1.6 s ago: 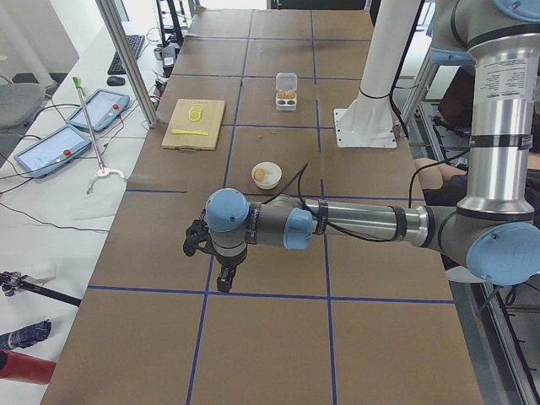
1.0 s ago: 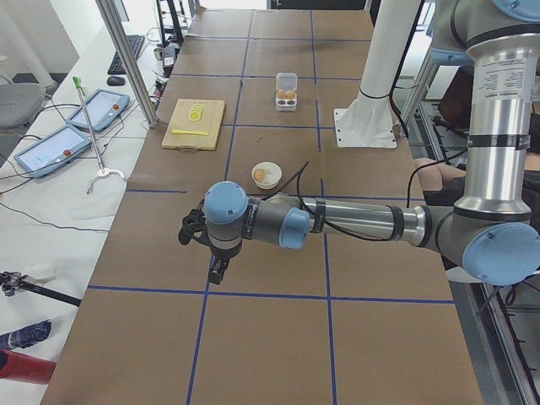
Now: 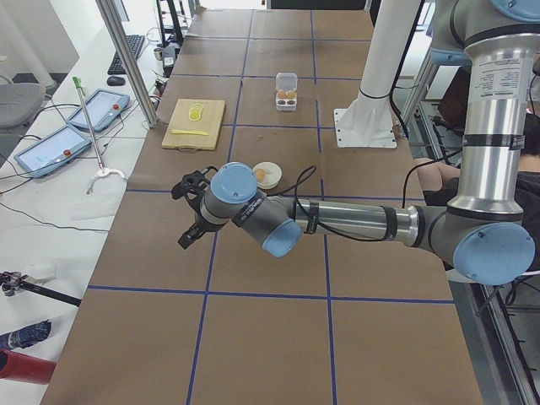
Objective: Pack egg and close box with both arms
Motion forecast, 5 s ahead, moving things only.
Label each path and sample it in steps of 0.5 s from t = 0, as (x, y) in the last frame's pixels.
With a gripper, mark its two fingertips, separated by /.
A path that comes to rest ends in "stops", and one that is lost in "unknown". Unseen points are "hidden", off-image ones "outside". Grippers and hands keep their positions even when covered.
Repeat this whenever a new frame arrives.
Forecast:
robot's left gripper: (185, 238)/(209, 219) (195, 203)/(218, 188) (217, 178)/(231, 160) (240, 173)/(248, 157) (258, 176)/(262, 163) (262, 180)/(266, 166) stops

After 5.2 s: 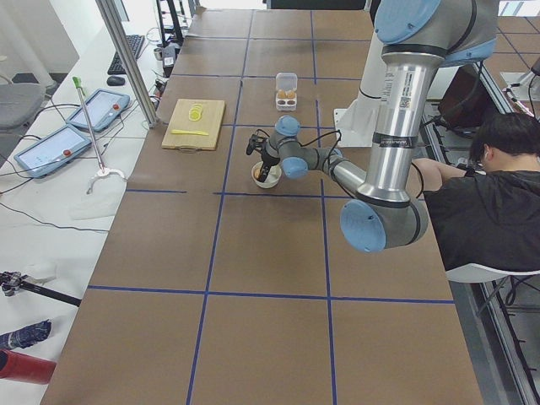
brown egg: (260, 175) (260, 175) (260, 173) (260, 171) (260, 166) (260, 146) (262, 127) (273, 110) hidden hidden hidden
robot's left gripper: (259, 181)/(264, 167) (259, 182)/(264, 168) (259, 180)/(263, 169) (259, 177)/(263, 167) (260, 173)/(265, 162) (259, 158)/(265, 146) (259, 133)/(264, 120) (274, 112)/(276, 98) (281, 103)/(282, 89) (288, 95)/(289, 82) (290, 97)/(290, 85)

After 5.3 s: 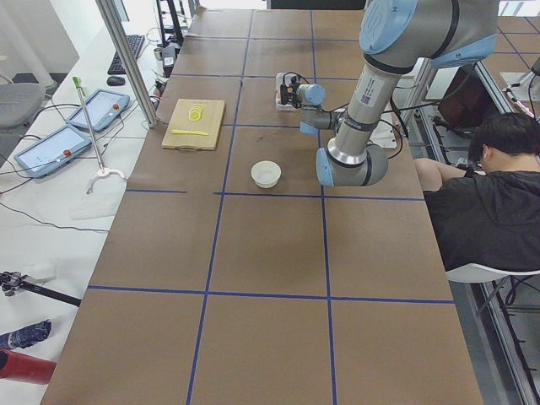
robot's left gripper: (291, 98)/(291, 85) (292, 97)/(292, 85) (293, 97)/(293, 84) (294, 98)/(293, 84) (294, 94)/(294, 78) (289, 103)/(291, 84) (261, 118)/(267, 100) (224, 156)/(238, 142) (199, 213)/(220, 199) (208, 282)/(224, 258) (238, 295)/(249, 265)
robot's right gripper: (264, 1)/outside (264, 1)/outside (264, 1)/outside (264, 1)/outside (264, 1)/outside (264, 1)/outside (264, 1)/outside (265, 1)/outside (265, 3)/outside (267, 12)/(265, 7) (273, 28)/(272, 22)

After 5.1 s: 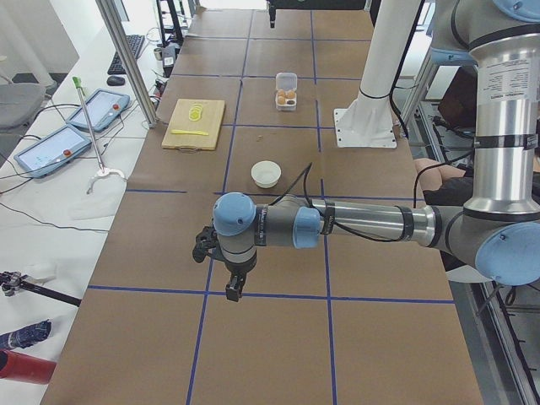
robot's left gripper: (239, 294)/(250, 264) (237, 290)/(248, 261) (234, 287)/(246, 257) (231, 284)/(243, 255) (231, 285)/(243, 256) (231, 286)/(243, 257) (232, 287)/(244, 258) (232, 287)/(244, 258) (232, 287)/(244, 258) (233, 291)/(244, 262) (235, 294)/(246, 264)
robot's right gripper: (274, 31)/(273, 25) (282, 56)/(281, 49) (280, 78)/(280, 71) (278, 83)/(279, 77) (276, 76)/(278, 68) (267, 55)/(267, 47) (268, 28)/(265, 19) (282, 15)/(279, 6) (285, 11)/(284, 3) stops

